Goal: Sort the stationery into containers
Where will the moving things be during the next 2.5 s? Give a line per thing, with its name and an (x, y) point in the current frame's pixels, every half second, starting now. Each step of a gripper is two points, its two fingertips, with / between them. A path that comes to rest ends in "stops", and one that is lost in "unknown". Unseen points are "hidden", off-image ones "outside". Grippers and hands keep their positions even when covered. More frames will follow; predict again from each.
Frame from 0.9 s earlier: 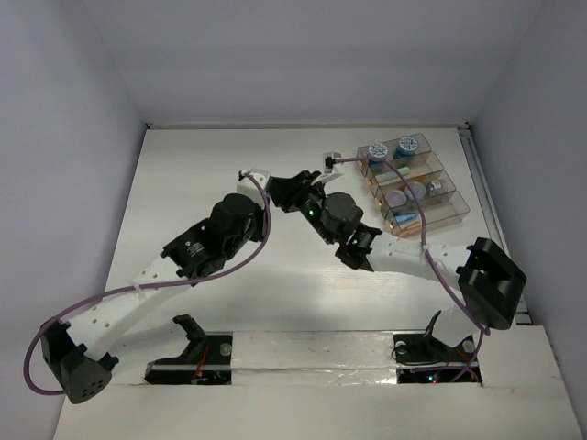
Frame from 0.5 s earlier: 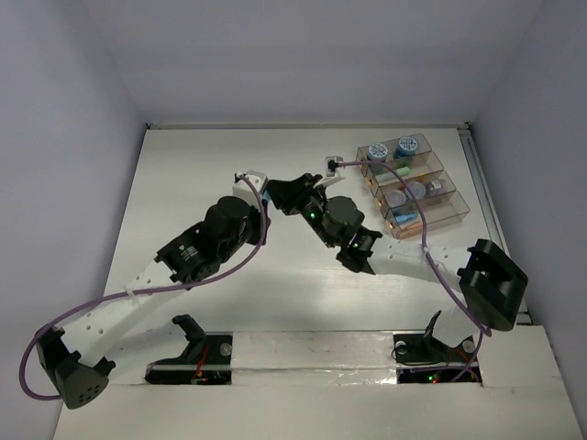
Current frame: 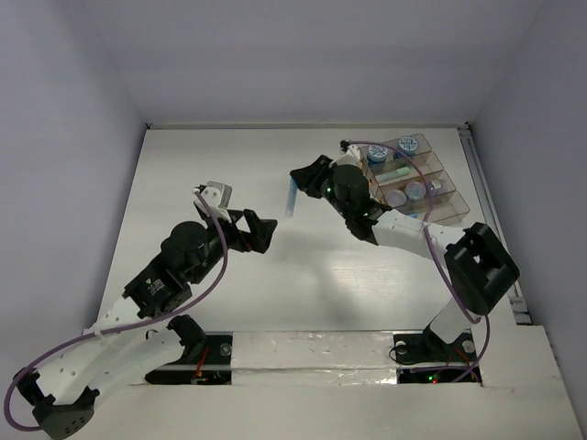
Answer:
light blue highlighter: (292, 196) (354, 176) (405, 170) (403, 172) (401, 177) (401, 177)
robot's left gripper: (242, 211)/(275, 220) (235, 211)/(268, 221) (237, 212)/(270, 224) (236, 211)/(269, 223) (234, 209)/(267, 221) (225, 206)/(258, 216)
robot's right gripper: (291, 172)/(296, 173) (362, 154)/(367, 157) (422, 153)/(425, 158) (419, 156)/(422, 162) (416, 145)/(427, 167) (427, 128)/(441, 143)

